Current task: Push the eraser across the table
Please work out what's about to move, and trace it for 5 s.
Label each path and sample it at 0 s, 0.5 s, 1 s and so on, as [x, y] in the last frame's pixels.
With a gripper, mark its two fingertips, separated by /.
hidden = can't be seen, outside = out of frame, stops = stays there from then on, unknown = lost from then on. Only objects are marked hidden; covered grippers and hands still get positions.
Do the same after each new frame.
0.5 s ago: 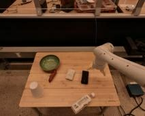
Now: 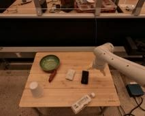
robot's right gripper: [103, 75]/[88, 70] [103, 75]/[88, 70] [103, 75]/[88, 70] [99, 75]/[92, 73] [98, 75]/[91, 74] [97, 76]/[91, 74] [97, 76]/[91, 75] [97, 77]/[90, 76] [98, 77]/[91, 76] [96, 77]/[89, 76] [93, 76]/[86, 76]

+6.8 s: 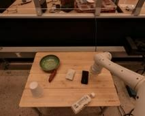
black eraser: [85, 77] [85, 77] [84, 77] [81, 77] [77, 77] [73, 77] [67, 76] [60, 76] [54, 76] [52, 75] [51, 74]
white sponge: [70, 75] [70, 75] [70, 75] [70, 75] [70, 75] [67, 74] [61, 74] [56, 73] [51, 71] [50, 70] [49, 69]
red pepper: [53, 76] [53, 76] [53, 76] [53, 76] [53, 76] [53, 76] [53, 76] [48, 75] [42, 74] [41, 72] [39, 71]
green bowl: [50, 63] [50, 63] [50, 63] [50, 63] [50, 63] [50, 63] [50, 63] [48, 62] [46, 61] [46, 59] [45, 58]
robot's right gripper: [92, 77]/[89, 77] [92, 78]/[86, 77] [90, 77]/[87, 77] [86, 78]/[86, 78] [82, 78]/[81, 78] [78, 78]/[77, 78] [73, 76]/[72, 77] [64, 76]/[63, 76] [60, 77]/[59, 78] [59, 76]/[59, 77] [56, 73]/[55, 74]

